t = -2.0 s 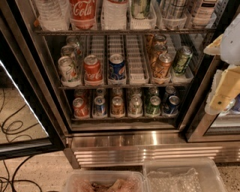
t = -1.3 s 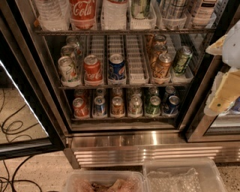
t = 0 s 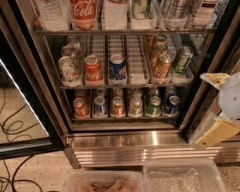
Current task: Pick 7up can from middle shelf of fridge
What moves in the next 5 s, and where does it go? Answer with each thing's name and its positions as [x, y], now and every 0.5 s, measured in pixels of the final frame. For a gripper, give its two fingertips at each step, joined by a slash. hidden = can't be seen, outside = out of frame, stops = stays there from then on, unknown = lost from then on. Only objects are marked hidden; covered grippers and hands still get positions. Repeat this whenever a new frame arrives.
robot gripper with yellow fingers: [191, 145]/[201, 76] [173, 141]/[200, 80] [152, 131]/[194, 83] [135, 119]/[186, 81] [124, 117]/[180, 85] [113, 100]/[174, 75] [112, 96]/[173, 73] [115, 87]/[177, 69] [122, 101]/[180, 87] [116, 122]/[170, 107] [101, 130]/[153, 109]

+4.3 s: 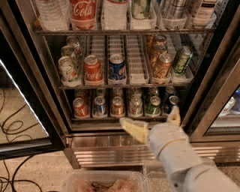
robot gripper with yellow fingers: [121, 120]/[175, 107] [106, 127]/[158, 109] [92, 135]/[141, 111] [82, 140]/[130, 112] [79, 139]/[127, 110] [74, 138]/[120, 106] [69, 137]/[110, 99] [65, 135]/[107, 98] [59, 129]/[102, 94] [51, 118]/[96, 86] [47, 107]/[91, 78]

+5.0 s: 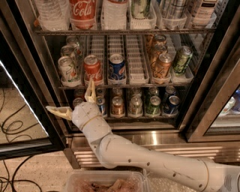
robot gripper with yellow fingers: [47, 107]/[91, 78] [48, 104]/[89, 79] [50, 102]/[86, 79] [52, 99]/[83, 79] [53, 98]/[83, 79] [54, 97]/[82, 78] [54, 94]/[81, 75] [55, 88]/[79, 71] [54, 81]/[78, 66] [53, 76]/[77, 62] [54, 75]/[76, 62]

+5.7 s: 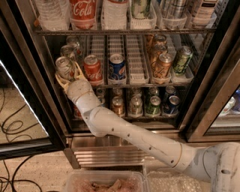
white 7up can: [66, 69] [66, 68] [64, 66] [63, 65] [63, 61] [64, 63] [62, 67] [63, 72] [66, 80] [73, 87] [84, 96]
white 7up can: [70, 58] [70, 57] [71, 57] [71, 57] [71, 57] [71, 58] [70, 63] [69, 67] stops
white 7up can: [75, 48] [75, 47] [75, 47] [75, 47] [75, 47] [74, 48] [74, 51] [72, 56] stops
white 7up can: hidden hidden hidden hidden hidden hidden [74, 42] [73, 46] stops
robot gripper with yellow fingers: [56, 73]/[75, 63] [56, 73]/[75, 62] [55, 71]/[74, 60] [54, 70]/[73, 58] [54, 66]/[74, 55] [54, 68]/[74, 56] [51, 72]/[72, 60] [52, 78]/[72, 65] [55, 86]/[75, 71] [62, 95]/[82, 79] [74, 105]/[91, 87]

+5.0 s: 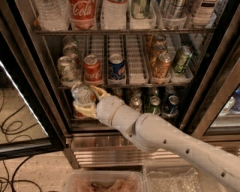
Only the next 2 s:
white 7up can: [84, 96] [85, 103] [86, 111] [83, 114] [75, 124]
robot gripper with yellow fingers: [74, 105]/[91, 87] [76, 115]/[90, 94] [79, 125]/[90, 101] [76, 128]/[87, 104] [69, 139]/[79, 111]

